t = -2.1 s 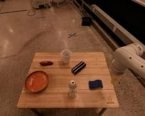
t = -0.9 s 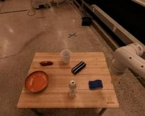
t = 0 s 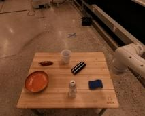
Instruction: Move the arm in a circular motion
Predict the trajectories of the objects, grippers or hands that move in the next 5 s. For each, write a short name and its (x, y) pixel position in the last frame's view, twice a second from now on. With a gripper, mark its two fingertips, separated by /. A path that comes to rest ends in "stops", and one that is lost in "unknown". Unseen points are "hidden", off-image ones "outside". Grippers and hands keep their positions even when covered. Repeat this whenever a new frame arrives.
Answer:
robot's right gripper: (111, 79)/(108, 70) (110, 79)/(108, 70) (109, 79)/(107, 70) (104, 77)/(102, 68) (108, 77)/(105, 68) (106, 76)/(103, 67) (103, 75)/(101, 67) (104, 74)/(102, 65) (101, 70)/(98, 62) (96, 65)/(93, 58) (94, 62)/(91, 55)

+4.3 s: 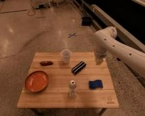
robot's right gripper: (96, 66)/(94, 59) (94, 64)/(92, 57) (92, 61)/(89, 54) (87, 59)/(85, 53) (83, 59)/(80, 53) (79, 60)/(77, 53) (77, 61)/(74, 55) (76, 63)/(72, 57) (73, 65)/(69, 58) (76, 67)/(72, 60) (75, 69)/(71, 62)

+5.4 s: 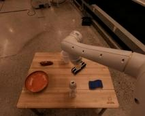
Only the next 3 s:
robot's right gripper: (78, 70)/(73, 64) (79, 72)/(74, 65) (83, 70)/(79, 63) (84, 69)/(80, 63) (83, 67)/(78, 61) (83, 65)/(79, 59) (84, 66)/(80, 60)

